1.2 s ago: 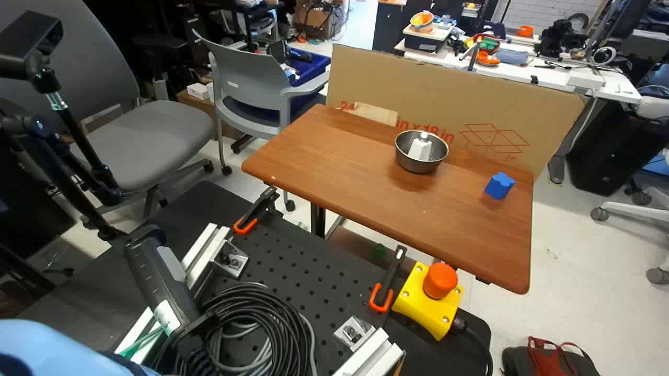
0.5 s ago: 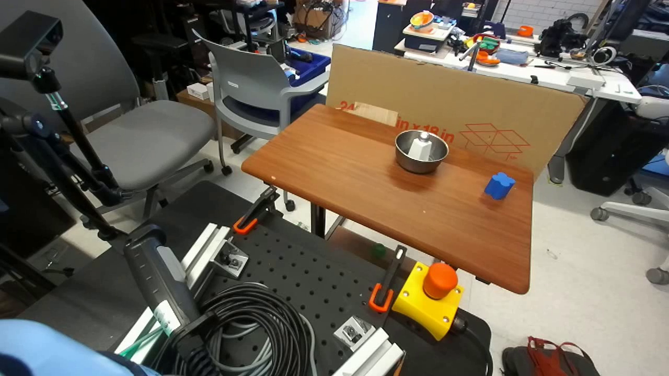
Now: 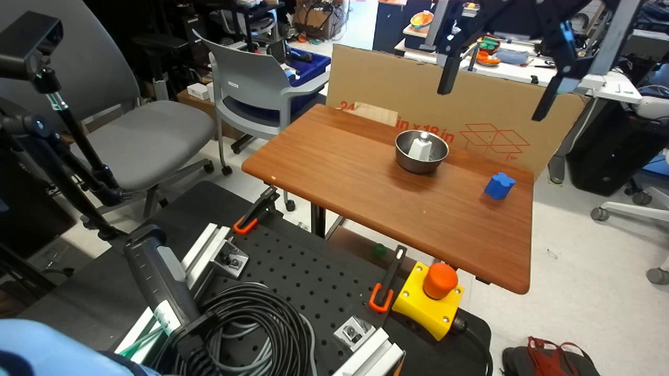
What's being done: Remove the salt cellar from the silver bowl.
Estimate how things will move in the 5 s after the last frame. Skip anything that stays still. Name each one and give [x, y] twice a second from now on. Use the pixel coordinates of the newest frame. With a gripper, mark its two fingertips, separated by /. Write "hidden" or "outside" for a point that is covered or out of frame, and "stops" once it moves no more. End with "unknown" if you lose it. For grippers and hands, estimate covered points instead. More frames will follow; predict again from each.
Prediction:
white salt shaker with silver cap: [420, 148] [420, 148] [420, 148] [420, 148] [420, 147] [420, 147] [423, 144] [431, 137] [439, 152] [446, 186] [452, 217]
gripper: [538, 118]/[450, 95] [484, 119]/[429, 103] [464, 117]/[424, 100] [453, 125]/[418, 108] [446, 139]/[414, 122] [430, 146]/[416, 137] [435, 132]/[424, 126] [451, 112]/[435, 106] [462, 152]/[444, 145] [472, 194]/[455, 186] [466, 211]/[450, 203]

